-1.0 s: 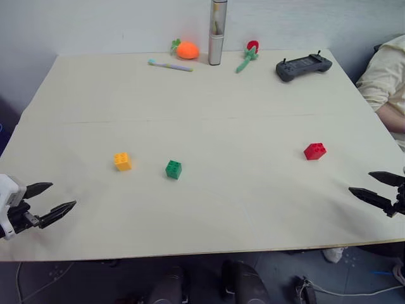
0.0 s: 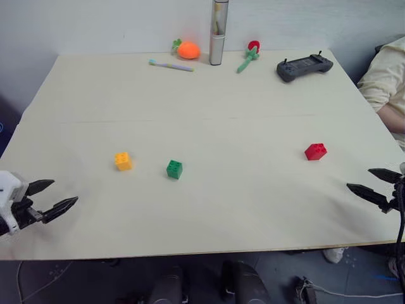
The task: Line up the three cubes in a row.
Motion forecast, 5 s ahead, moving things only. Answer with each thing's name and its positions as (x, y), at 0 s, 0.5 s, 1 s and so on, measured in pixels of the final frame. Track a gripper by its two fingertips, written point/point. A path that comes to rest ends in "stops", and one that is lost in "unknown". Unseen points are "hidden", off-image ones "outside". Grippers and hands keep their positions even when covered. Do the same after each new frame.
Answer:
red cube: (315, 151) (313, 151) (316, 152) (282, 165) (258, 207) (256, 208) (258, 208) stops
green cube: (174, 169) (174, 169) (174, 169) (174, 169) (174, 169) (174, 169) (178, 168) (178, 168) (179, 168) (174, 163) (175, 195)
left gripper: (55, 181)/(78, 197) (166, 152)/(171, 185) (175, 154)/(180, 187) (179, 156)/(182, 191) (187, 177)/(181, 215) (182, 179)/(178, 216) (105, 185)/(123, 208) (151, 149)/(173, 165) (172, 164)/(190, 170) (167, 160)/(183, 166) (179, 187)/(181, 205)
right gripper: (368, 170)/(346, 184) (335, 139)/(311, 146) (320, 147)/(303, 148) (271, 158)/(269, 172) (246, 202)/(248, 217) (245, 195)/(250, 227) (254, 168)/(256, 201) (251, 161)/(249, 194) (244, 164)/(242, 198) (244, 163)/(241, 197) (248, 178)/(250, 213)

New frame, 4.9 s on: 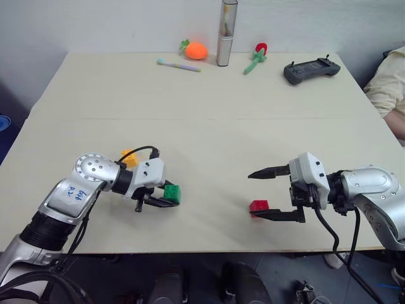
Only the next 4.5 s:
green cube: (172, 194) (187, 199) (194, 203) stops
yellow cube: (130, 158) (130, 158) (129, 159) (126, 159) (128, 159) (124, 160) (123, 161) (130, 184) (135, 202) (137, 203)
left gripper: (175, 186)/(178, 204) (192, 192)/(192, 209) (191, 193)/(191, 215) (149, 182)/(156, 209) (118, 154)/(130, 179) (123, 144)/(129, 168) (128, 153)/(132, 169) (140, 180)/(137, 194) (146, 198)/(140, 212) (148, 199)/(143, 213)
right gripper: (247, 177)/(249, 212) (250, 181)/(250, 216) (250, 180)/(249, 215) (245, 171)/(246, 206) (239, 162)/(240, 197) (240, 163)/(239, 199) (243, 161)/(240, 197) (246, 172)/(247, 210) (263, 182)/(265, 219) (269, 184)/(270, 221)

